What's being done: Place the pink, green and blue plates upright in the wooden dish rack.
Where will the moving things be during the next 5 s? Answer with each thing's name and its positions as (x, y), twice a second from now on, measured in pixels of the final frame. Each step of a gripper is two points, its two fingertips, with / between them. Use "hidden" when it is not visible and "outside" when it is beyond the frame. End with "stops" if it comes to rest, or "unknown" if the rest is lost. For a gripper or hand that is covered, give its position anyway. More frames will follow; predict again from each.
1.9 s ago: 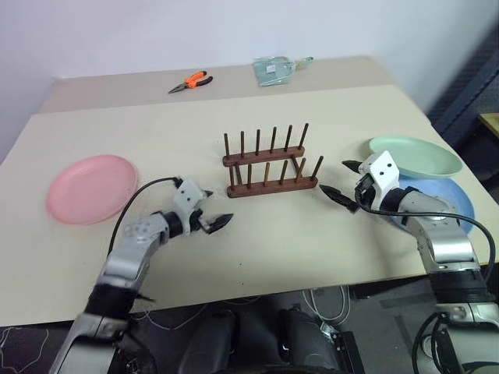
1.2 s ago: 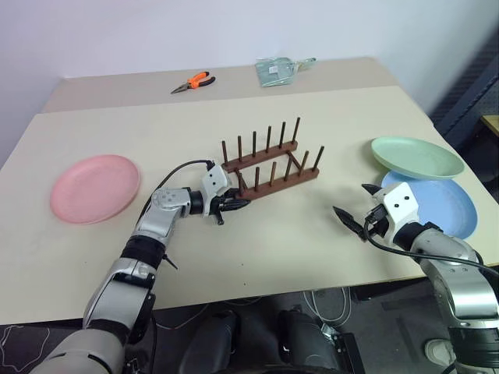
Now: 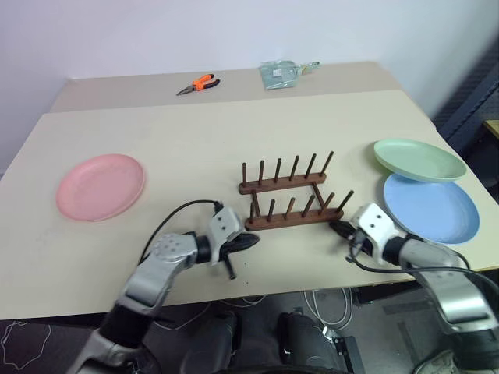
wooden dish rack: (292, 193) (281, 164) (272, 162) stops
pink plate: (100, 187) (97, 189) (84, 194) (90, 190) (144, 143) (235, 70) (267, 89) (333, 101) (344, 83) (310, 72) (317, 108)
green plate: (419, 160) (415, 159) (404, 153) (411, 157) stops
blue plate: (430, 209) (426, 206) (416, 199) (423, 205) stops
left gripper: (254, 235)/(260, 238) (250, 193)/(254, 196) (134, 178)/(167, 179) (66, 210)/(71, 201) (109, 163)/(113, 159) (179, 72)/(186, 67) (183, 94)/(207, 88) (196, 140)/(218, 143) (198, 160)/(218, 165) (239, 211)/(254, 228) (242, 211)/(257, 229)
right gripper: (328, 224)/(335, 220) (313, 189)/(320, 186) (274, 214)/(295, 182) (261, 215)/(275, 183) (257, 193)/(268, 157) (246, 153)/(250, 116) (266, 135)/(264, 125) (303, 126)/(308, 117) (309, 133)/(310, 129) (313, 65)/(331, 66) (324, 82)/(334, 81)

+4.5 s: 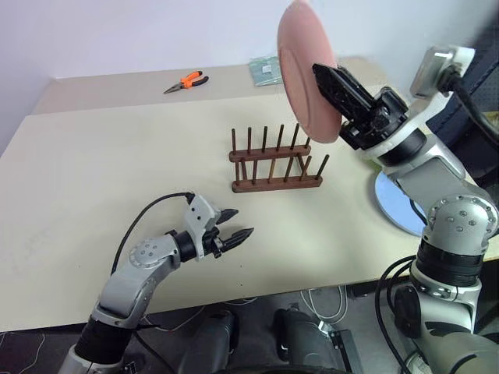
pink plate: (310, 72) (317, 108) (320, 132) (320, 132) (320, 132) (321, 132) (323, 132) stops
green plate: (410, 155) (410, 155) (410, 153) (410, 142) (410, 131) (396, 92) (323, 100) (297, 108) (294, 129) (291, 133) (288, 133)
left gripper: (239, 211)/(254, 228) (242, 211)/(257, 229) (243, 211)/(259, 230) (241, 209)/(260, 231) (240, 207)/(260, 232) (236, 205)/(258, 231) (228, 199)/(251, 223) (225, 196)/(249, 221) (226, 196)/(249, 221) (228, 197)/(251, 221) (232, 197)/(253, 222)
right gripper: (313, 65)/(331, 66) (324, 82)/(334, 81) (335, 97)/(339, 95) (358, 117)/(363, 114) (382, 136)/(386, 132) (379, 116)/(391, 112) (316, 114)/(329, 112) (292, 118)/(304, 117) (308, 92)/(330, 86) (353, 96)/(382, 80) (384, 199)/(390, 189)

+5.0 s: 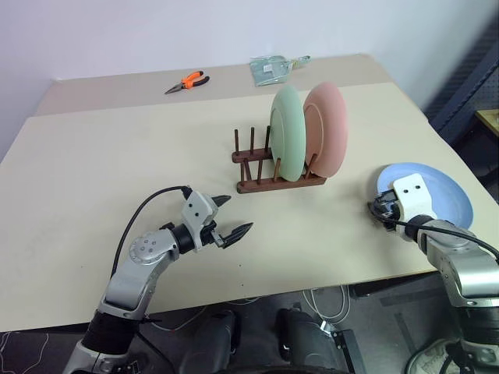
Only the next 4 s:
blue plate: (425, 199) (422, 191) (422, 193) (425, 194) (457, 57) (290, 19) (239, 100) (246, 137) (248, 138)
left gripper: (232, 197)/(253, 222) (227, 197)/(250, 221) (223, 192)/(246, 215) (224, 193)/(248, 216) (219, 190)/(243, 213) (193, 191)/(220, 209) (193, 194)/(221, 212) (203, 196)/(229, 216) (201, 195)/(228, 213)
right gripper: (384, 199)/(390, 189) (396, 117)/(409, 112) (349, 174)/(373, 164) (375, 187)/(386, 178) (408, 74)/(421, 71) (312, 0)/(331, 0) (237, 73)/(250, 74) (233, 92)/(242, 90) (273, 56)/(316, 24)

